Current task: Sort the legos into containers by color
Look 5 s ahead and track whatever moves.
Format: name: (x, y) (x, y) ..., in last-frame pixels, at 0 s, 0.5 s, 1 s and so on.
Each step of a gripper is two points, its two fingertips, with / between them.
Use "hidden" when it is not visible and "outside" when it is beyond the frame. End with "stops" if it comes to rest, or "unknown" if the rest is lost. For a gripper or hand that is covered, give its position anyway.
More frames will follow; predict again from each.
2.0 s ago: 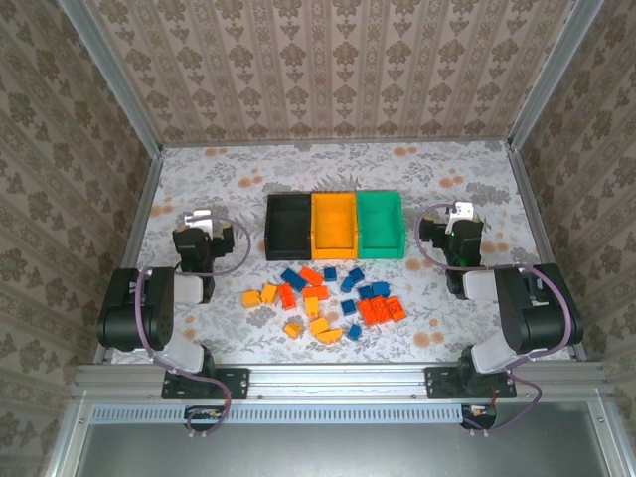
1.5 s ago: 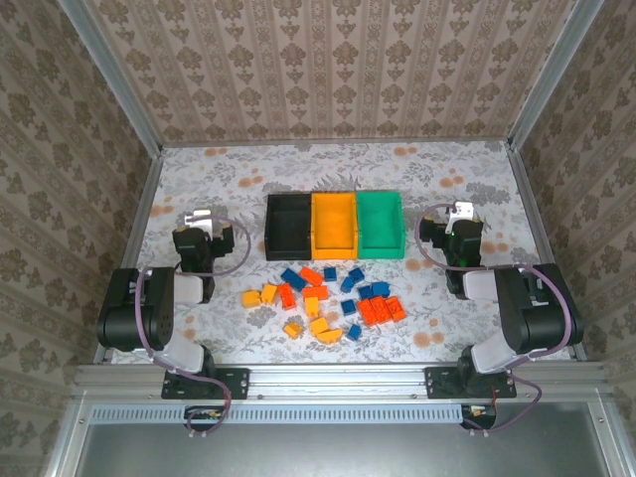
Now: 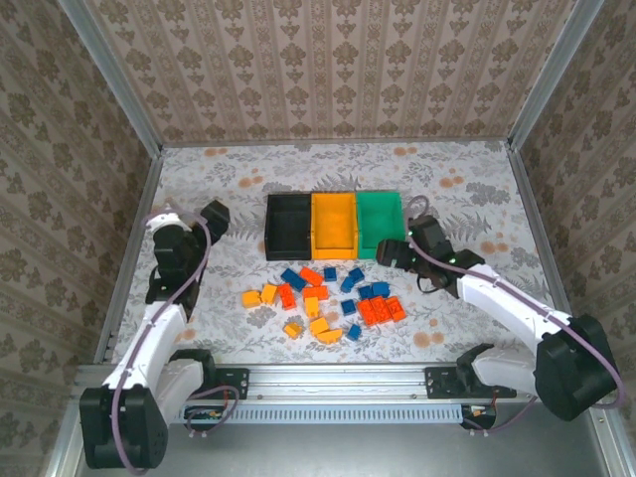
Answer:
blue rounded brick: (381, 289) hidden hidden hidden hidden hidden (372, 215) (372, 215) (372, 215) (372, 215) hidden
blue square brick: (348, 307) (348, 307) (336, 314) stops
robot's left gripper: (198, 222)/(218, 203) (229, 247)/(254, 234) (231, 254)/(256, 240) (239, 256)/(266, 244) (238, 264)/(268, 253) (238, 267)/(268, 257) (240, 270)/(269, 260) stops
robot's right gripper: (384, 250)/(415, 256) (372, 284)/(395, 283) (375, 284)/(389, 284) (372, 254)/(387, 254) (370, 218)/(391, 221) (369, 235)/(397, 238) (391, 300)/(418, 301) (402, 300)/(423, 303) (396, 297)/(423, 300) (399, 298)/(411, 299) (353, 239)/(363, 239)

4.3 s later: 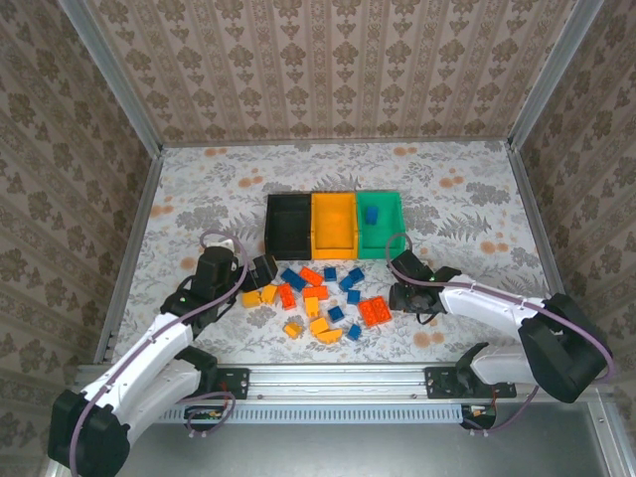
yellow brick: (251, 298) (251, 298) (251, 298) (251, 298) (251, 298) hidden hidden (290, 223) (294, 226) (290, 230) (289, 231)
robot's left gripper: (241, 272)/(270, 263) (241, 272)/(271, 263) (238, 281)/(268, 271) (226, 285)/(257, 274) (235, 297)/(259, 289) (243, 295)/(257, 290) (245, 280)/(256, 276) (280, 215)/(291, 214) (277, 206)/(303, 204) (264, 216)/(300, 214) (241, 260)/(275, 254)
robot's right gripper: (397, 300)/(416, 301) (380, 269)/(390, 269) (329, 226)/(340, 225) (320, 221)/(345, 221) (334, 233)/(359, 233) (338, 230)/(364, 231) (349, 231)/(375, 234) (364, 243)/(390, 246) (369, 259)/(396, 262) (345, 286)/(367, 283) (342, 288)/(365, 284)

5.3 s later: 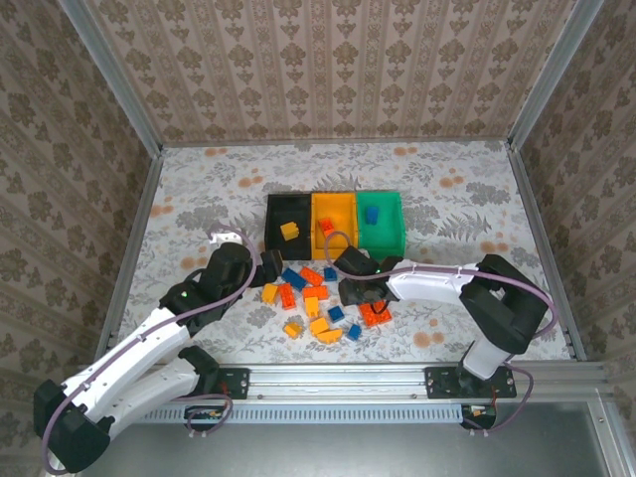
red-orange long brick: (381, 309) (382, 310) (382, 312) (383, 312) (383, 312) (383, 312) (383, 312) (383, 312) (383, 312) (384, 312) (393, 307)
yellow brick: (268, 293) (268, 293) (268, 293) (268, 293) hidden hidden hidden hidden (296, 226) hidden (299, 224)
robot's left gripper: (238, 262)/(273, 255) (237, 264)/(272, 257) (239, 273)/(273, 267) (242, 277)/(275, 272) (252, 292)/(276, 292) (258, 292)/(273, 293) (266, 257)/(277, 257) (283, 215)/(293, 215) (281, 210)/(310, 208) (275, 243)/(309, 243) (267, 251)/(301, 249)
robot's right gripper: (347, 294)/(365, 290) (366, 285)/(377, 283) (375, 219)/(385, 220) (368, 215)/(392, 218) (371, 221)/(397, 225) (373, 221)/(399, 226) (378, 237)/(404, 242) (380, 249)/(405, 253) (371, 271)/(397, 272) (384, 307)/(405, 307) (400, 304)/(417, 305)

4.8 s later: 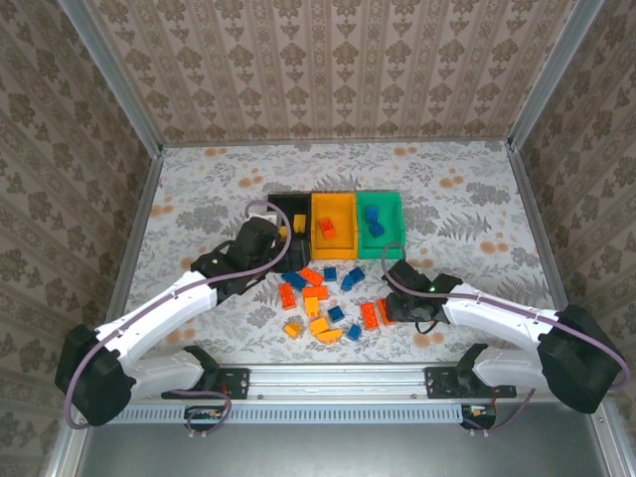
red-orange long brick: (387, 311) (397, 305) (399, 304) (391, 294) (369, 270) (347, 245) hidden (339, 236) stops
robot's left gripper: (269, 250)/(303, 249) (264, 254)/(299, 253) (260, 257)/(294, 254) (252, 260)/(287, 256) (251, 268)/(284, 264) (249, 276)/(282, 273) (256, 280)/(284, 278) (273, 291)/(297, 292) (272, 296)/(287, 297) (276, 279)/(286, 279) (325, 220)/(334, 222)
robot's right gripper: (393, 309)/(409, 309) (397, 294)/(421, 296) (391, 301)/(411, 301) (385, 289)/(396, 288) (330, 226)/(340, 226) (321, 221)/(339, 219) (323, 227)/(348, 226) (338, 237)/(364, 236) (341, 239)/(367, 239) (352, 242)/(378, 243) (377, 251)/(403, 254)

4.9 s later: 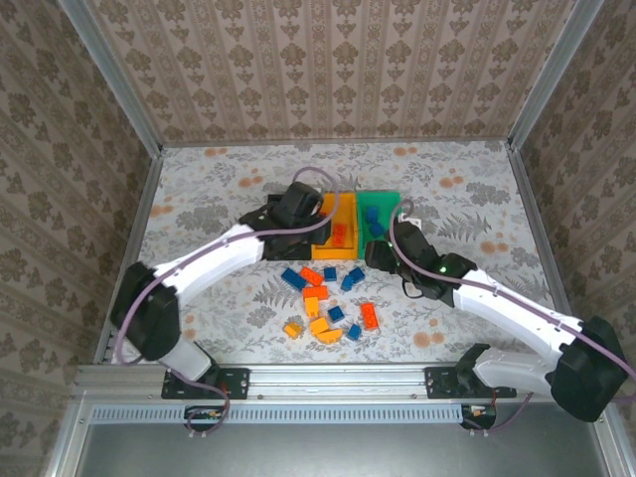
red-orange long brick: (369, 316) (369, 316) (369, 316) (369, 316) hidden hidden (329, 232) stops
robot's left gripper: (315, 226)/(325, 228) (332, 220)/(345, 222) (326, 215)/(353, 218) (289, 249)/(319, 253) (267, 257)/(302, 257) (261, 271)/(294, 270) (258, 281)/(290, 281) (259, 282)/(291, 282) (256, 284)/(289, 284) stops
robot's right gripper: (372, 248)/(399, 251) (381, 261)/(407, 264) (371, 280)/(397, 280) (360, 311)/(385, 306) (375, 310)/(386, 307) (354, 252)/(365, 250) (322, 219)/(335, 218) (322, 220)/(347, 219) (349, 301)/(374, 293) (347, 336)/(370, 323) (354, 330)/(365, 324)

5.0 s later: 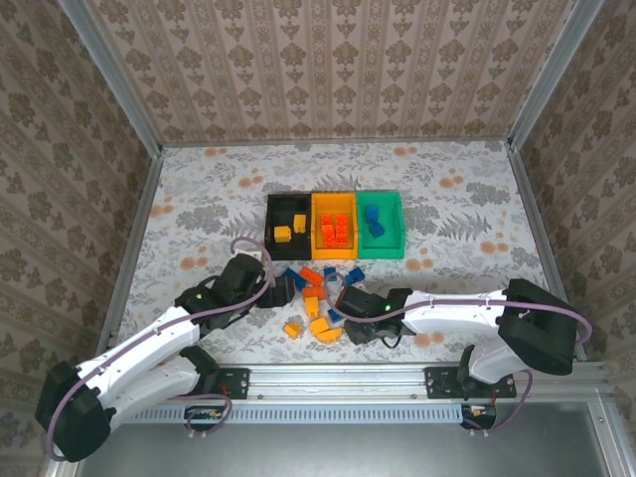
robot's left gripper: (255, 286)/(288, 285) (255, 286)/(288, 285) (256, 287)/(288, 286) (262, 299)/(293, 301) (274, 322)/(301, 329) (274, 323)/(294, 328) (276, 324)/(292, 328) (280, 306)/(292, 307) (272, 313)/(298, 320) (271, 332)/(293, 337) (276, 329)/(287, 332)
robot's right gripper: (354, 330)/(365, 324) (368, 266)/(379, 264) (368, 225)/(382, 226) (359, 222)/(386, 226) (368, 233)/(395, 237) (371, 231)/(398, 235) (371, 230)/(399, 235) (373, 229)/(400, 234) (376, 234)/(403, 239) stops

